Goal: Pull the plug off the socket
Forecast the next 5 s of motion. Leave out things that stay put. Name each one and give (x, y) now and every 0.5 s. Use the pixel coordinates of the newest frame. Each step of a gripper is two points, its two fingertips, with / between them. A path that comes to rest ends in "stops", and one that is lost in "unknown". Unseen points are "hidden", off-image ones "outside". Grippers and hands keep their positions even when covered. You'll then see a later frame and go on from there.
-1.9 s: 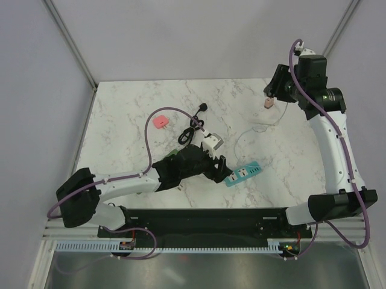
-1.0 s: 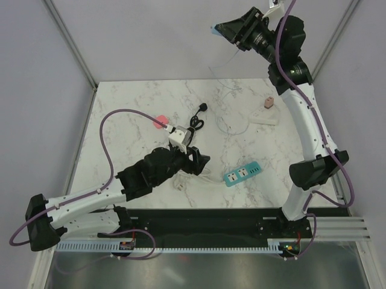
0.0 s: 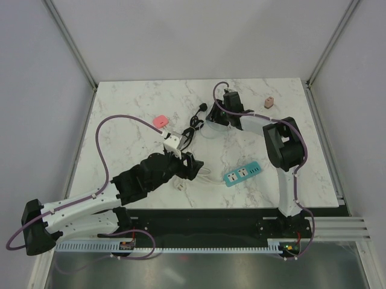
blue charger plug with cable: hidden (215, 117) (219, 115) (223, 113) stops
pinkish-brown cube plug: (269, 102) (269, 102) hidden hidden (269, 102) (269, 102) (265, 101) (260, 111) hidden hidden hidden
white triangular power socket: (265, 117) (265, 117) (265, 117) (265, 117) (265, 117) (265, 117) (263, 115) (257, 127) (253, 139) (252, 144) (251, 145)
robot's left gripper: (189, 155)/(203, 162) (189, 156)/(203, 163) (191, 158)/(205, 165) (194, 161)/(207, 169) (196, 160)/(209, 167) (196, 159)/(209, 167) (199, 157)/(212, 165) (224, 145)/(238, 153) (246, 129)/(261, 135) (242, 124)/(256, 127) (251, 128)/(253, 128)
robot's right gripper: (208, 118)/(216, 120) (206, 119)/(221, 121) (220, 95)/(237, 98) (263, 119)/(274, 132) (261, 118)/(268, 130) (264, 115)/(267, 125) (266, 117)/(266, 119) (261, 131)/(263, 135) (259, 142)/(261, 146) (257, 145)/(260, 148) (257, 145)/(259, 149)

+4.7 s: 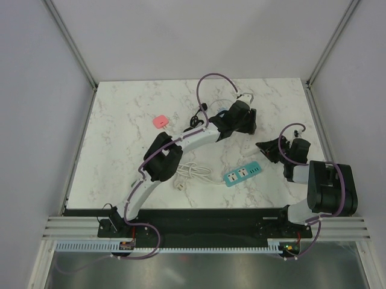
pinkish-brown cube plug: hidden (252, 129) (251, 129) (251, 128) (250, 128) (252, 129) (258, 134) (234, 137) (224, 138) (220, 139) (218, 140)
white triangular power socket: (252, 145) (251, 145) (250, 144) (249, 143) (249, 143) (251, 142) (255, 141) (259, 136) (261, 131) (263, 126) (264, 120)
robot's left gripper: (246, 126)/(256, 127) (251, 128)/(253, 128) (250, 127)/(253, 128) (250, 127)/(253, 128) (250, 126)/(253, 127) (248, 127)/(251, 127) (254, 134)/(258, 135) (232, 137)/(235, 138) (217, 139)/(221, 139) (210, 136)/(224, 134) (199, 124)/(214, 124)
robot's right gripper: (257, 145)/(259, 148) (257, 145)/(259, 149) (254, 144)/(258, 149) (255, 143)/(257, 148) (255, 142)/(258, 148) (255, 142)/(258, 148) (259, 141)/(262, 146) (263, 137)/(266, 142) (267, 132)/(270, 137) (268, 127)/(271, 132) (268, 117)/(272, 122)

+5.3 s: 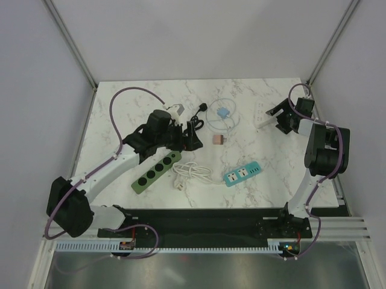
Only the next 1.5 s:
robot's left gripper: (186, 144)/(202, 145) (180, 159)/(195, 160) (179, 182)/(188, 184) (176, 178)/(179, 185)
robot's right gripper: (268, 113)/(277, 125) (252, 115)/(269, 123) (228, 164)/(243, 167) (239, 158)/(248, 163)

